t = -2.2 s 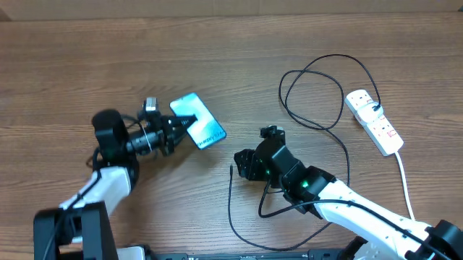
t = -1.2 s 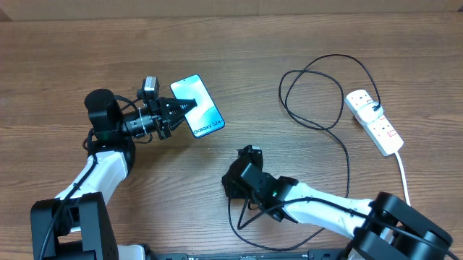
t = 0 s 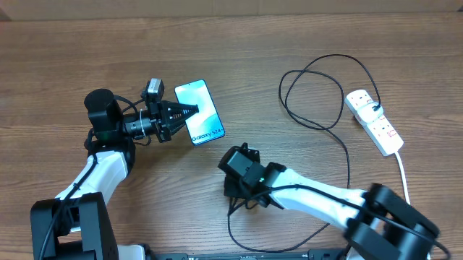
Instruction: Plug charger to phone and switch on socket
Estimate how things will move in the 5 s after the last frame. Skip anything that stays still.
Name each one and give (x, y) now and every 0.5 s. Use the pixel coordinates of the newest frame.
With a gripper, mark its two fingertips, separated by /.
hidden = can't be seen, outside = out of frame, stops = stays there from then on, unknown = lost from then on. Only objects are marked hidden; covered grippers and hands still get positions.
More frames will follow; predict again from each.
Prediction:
Galaxy smartphone with blue screen: (200, 112) (200, 113) (200, 114) (200, 114) (200, 114) (200, 113) (200, 113) (200, 114) (197, 113) (188, 110) (189, 110)
black charger cable plug: (232, 173) (229, 182) (226, 190) (253, 176) (244, 170) (243, 168) (243, 167) (243, 166) (237, 165) (232, 163) (253, 174)
robot's left gripper: (197, 112)/(197, 112) (198, 114)/(198, 113) (198, 114)/(198, 114) (197, 114)/(197, 114) (197, 114)/(197, 114) (197, 113)/(197, 113) (197, 113)/(197, 113) (197, 113)/(197, 113) (197, 114)/(197, 114) (186, 111)/(186, 111) (186, 111)/(186, 111)
robot's right gripper: (234, 186)/(234, 186) (216, 194)/(216, 194) (217, 203)/(217, 203) (254, 176)/(266, 175) (240, 172)/(265, 170) (244, 165)/(261, 166) (242, 168)/(256, 169) (244, 170)/(249, 171) (237, 172)/(237, 172) (233, 176)/(233, 176) (264, 191)/(264, 191)

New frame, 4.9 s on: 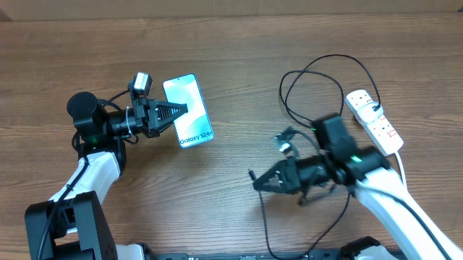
Galaxy smartphone with blue screen: (188, 110) (192, 108) (196, 106) (199, 104) (213, 105) (215, 104) (214, 103) (215, 101) stops
black charger cable plug: (252, 176) (255, 170) (245, 166) (228, 163) (228, 157) (229, 152) (229, 149) (229, 148) stops
robot's left gripper: (186, 111)/(186, 111) (189, 109)/(188, 109) (197, 108)/(197, 108) (199, 106)/(199, 106) (213, 106)/(213, 106) (213, 105)/(213, 105) (213, 104)/(213, 103) (212, 102)/(212, 102) stops
robot's right gripper: (257, 188)/(257, 188) (264, 180)/(264, 180) (238, 187)/(238, 187) (229, 176)/(229, 176) (229, 169)/(229, 169) (229, 164)/(229, 164) (230, 163)/(230, 163) (231, 159)/(231, 159) stops

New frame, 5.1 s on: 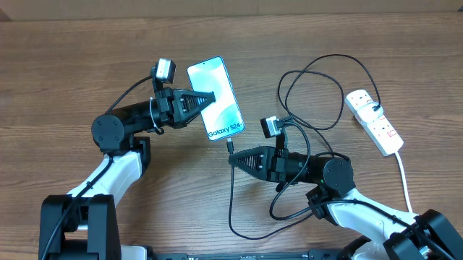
Galaxy smartphone with blue screen: (216, 98) (218, 99) (218, 100) (218, 101) (218, 101) (218, 102) (219, 105) (220, 108) (218, 109) (214, 107) (208, 107)
black charger cable plug: (230, 145) (230, 145) (230, 146) (230, 147) (230, 147) (232, 147) (231, 150) (230, 153) (228, 153) (225, 149) (219, 149)
robot's left gripper: (214, 99)/(214, 99) (217, 100)/(217, 100) (217, 101)/(217, 101) (217, 102)/(217, 102) (217, 102)/(217, 102) (217, 103)/(217, 103) (217, 103)/(217, 103) (218, 107)/(218, 107) (219, 110)/(219, 110) (215, 107)/(215, 107) (205, 108)/(205, 108)
robot's right gripper: (230, 158)/(230, 158) (230, 158)/(230, 158) (230, 158)/(230, 158) (230, 159)/(230, 159) (230, 160)/(230, 160) (234, 159)/(234, 159) (234, 156)/(234, 156) (233, 151)/(233, 150) (231, 161)/(229, 156) (233, 160)/(239, 151) (267, 136)/(275, 125)

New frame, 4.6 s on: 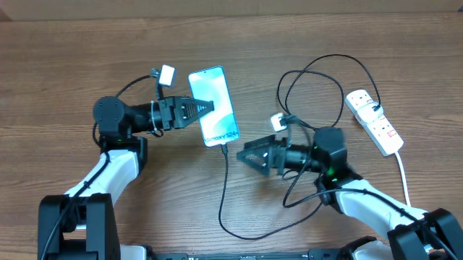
Galaxy smartphone with blue screen: (213, 106) (206, 107) (207, 107) (205, 101) (205, 101) (205, 100) (201, 96) (200, 92) (209, 97) (229, 103) (247, 121)
black charger cable plug: (224, 149) (218, 149) (218, 149) (220, 142) (220, 141) (220, 140) (215, 136) (212, 133) (221, 139) (237, 144) (248, 157)
robot's left gripper: (210, 106)/(210, 106) (205, 108)/(205, 108) (206, 108)/(206, 108) (204, 102)/(204, 102) (204, 102)/(204, 102) (204, 102)/(204, 102) (200, 96)/(200, 96) (201, 95)/(201, 95) (210, 102)/(210, 102) (243, 104)/(243, 104) (244, 121)/(244, 121)
robot's right gripper: (241, 154)/(247, 144) (270, 129)/(281, 121) (277, 102)/(301, 103) (243, 155)/(274, 141) (221, 160)/(244, 148) (223, 147)/(228, 145) (218, 139)/(218, 139) (215, 137)/(215, 137) (215, 145)/(231, 137) (246, 182)/(277, 156) (267, 201)/(297, 175)

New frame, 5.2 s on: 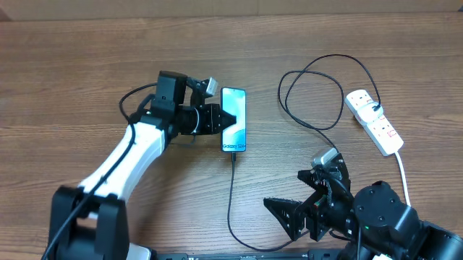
Galaxy smartphone with blue screen: (234, 119) (230, 133) (228, 141) stops
black charger cable plug: (234, 156) (229, 167) (227, 173) stops
robot's left gripper: (233, 121)/(233, 121) (230, 136)/(230, 136) (228, 141)/(229, 141) (222, 145)/(227, 143) (219, 145)/(227, 142) (209, 145)/(219, 142) (177, 145)/(208, 139) (112, 124)/(158, 117) (78, 184)/(129, 172) (79, 191)/(129, 179) (78, 189)/(129, 177)
robot's right gripper: (266, 200)/(296, 174) (261, 197)/(292, 173) (252, 194)/(284, 171) (244, 188)/(276, 167) (233, 179)/(265, 157) (224, 176)/(256, 156) (237, 164)/(241, 162) (332, 143)/(332, 143) (416, 138)/(416, 138) (405, 130)/(405, 130) (406, 119)/(406, 119)

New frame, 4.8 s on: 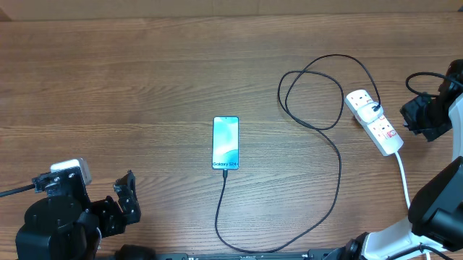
white power strip: (374, 123) (374, 123) (374, 123) (374, 123) (374, 123) (371, 124) (364, 125) (362, 126) (362, 126) (360, 126) (356, 127)
robot's right gripper: (407, 125)/(407, 125) (396, 119)/(396, 119) (390, 119)/(390, 119) (386, 120)/(386, 120) (383, 116)/(383, 116) (382, 117)/(382, 117) (372, 119)/(372, 119) (390, 117)/(390, 117) (379, 117)/(379, 117) (374, 123)/(374, 123) (366, 118)/(366, 118)

